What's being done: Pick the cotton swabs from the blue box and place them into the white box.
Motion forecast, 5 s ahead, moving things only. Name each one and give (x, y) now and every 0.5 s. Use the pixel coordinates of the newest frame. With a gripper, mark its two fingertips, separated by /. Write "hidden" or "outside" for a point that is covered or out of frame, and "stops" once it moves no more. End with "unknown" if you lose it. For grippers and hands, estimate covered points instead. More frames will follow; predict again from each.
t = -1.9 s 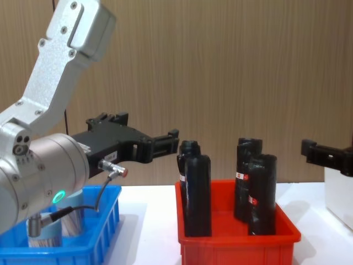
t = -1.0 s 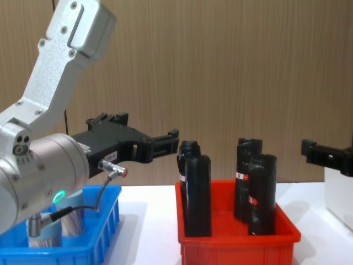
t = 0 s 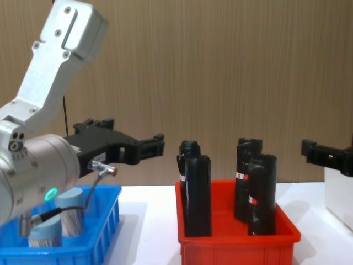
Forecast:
clear swab jar with blue lid: (45, 237) (45, 237) (45, 237) (45, 237) (45, 237) (47, 237) (52, 222) (74, 178) (112, 138) (158, 121) (198, 111)
left gripper: (109, 126)/(161, 144) (73, 145)/(125, 158) (36, 174)/(88, 181) (25, 196)/(76, 199) (23, 211)/(72, 215) (31, 218)/(68, 222) (41, 203)/(70, 206) (63, 157)/(92, 161) (105, 116)/(130, 119) (154, 97)/(176, 97) (196, 88)/(216, 85)

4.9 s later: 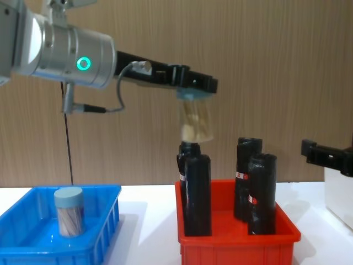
clear swab jar with blue lid: (196, 112) (205, 109) (215, 106) (220, 104) (221, 104) (221, 104) (221, 104) (221, 104) (220, 104) (220, 102) (220, 100)
left gripper: (194, 88)/(214, 86) (204, 85)/(225, 82) (215, 82)/(236, 78) (220, 80)/(241, 77) (221, 80)/(242, 76) (221, 80)/(242, 76) (221, 80)/(242, 76) (221, 80)/(242, 76) (220, 80)/(241, 76) (215, 79)/(243, 76) (207, 77)/(246, 76)
right gripper: (304, 148)/(352, 141) (293, 147)/(341, 138) (281, 147)/(329, 135) (263, 138)/(308, 129) (241, 124)/(282, 120) (225, 122)/(265, 118) (214, 121)/(252, 117) (210, 120)/(245, 117) (205, 122)/(234, 119) (203, 121)/(225, 119) (203, 118)/(223, 116)

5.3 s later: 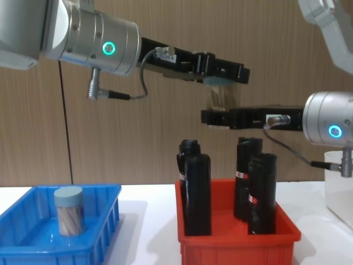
clear swab jar with blue lid: (221, 98) (267, 103) (313, 108) (350, 115) hidden hidden hidden hidden hidden hidden hidden
left gripper: (206, 77)/(247, 76) (206, 77)/(247, 76) (206, 77)/(247, 76) (206, 77)/(247, 76) (206, 77)/(247, 76) (206, 77)/(247, 76) (205, 78)/(246, 76) (204, 79)/(245, 78) (191, 90)/(232, 95) (168, 108)/(210, 119) (144, 118)/(190, 135)
right gripper: (204, 116)/(224, 115) (249, 121)/(270, 120) (294, 126)/(316, 125) (345, 133)/(352, 132) outside outside outside outside outside (347, 153)/(352, 148) (324, 152)/(352, 146)

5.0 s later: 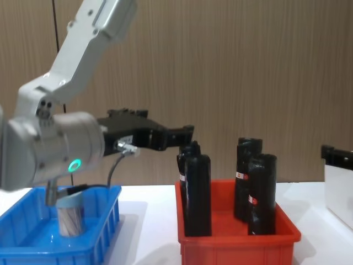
left gripper: (144, 118)/(190, 135) (125, 121)/(176, 140) stops
right gripper: (324, 152)/(352, 146) (305, 149)/(352, 142) (303, 150)/(350, 143) (300, 152)/(348, 145) (291, 154)/(336, 146) (277, 155)/(318, 149) (263, 156)/(300, 151) (255, 155)/(288, 150) (248, 153)/(277, 147) stops

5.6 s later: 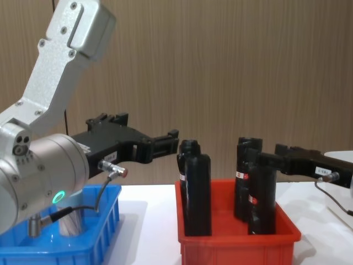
black roll with red label: (262, 200) (262, 200) (262, 200) (262, 199) (262, 199) (263, 184) (291, 145) (319, 106) hidden hidden hidden
right gripper: (248, 156)/(279, 151) (252, 160)/(283, 155) (252, 164)/(281, 159) (249, 167)/(276, 162) (247, 168)/(270, 163) (248, 151)/(272, 146) (278, 110)/(303, 107) (308, 68)/(334, 67) outside outside outside

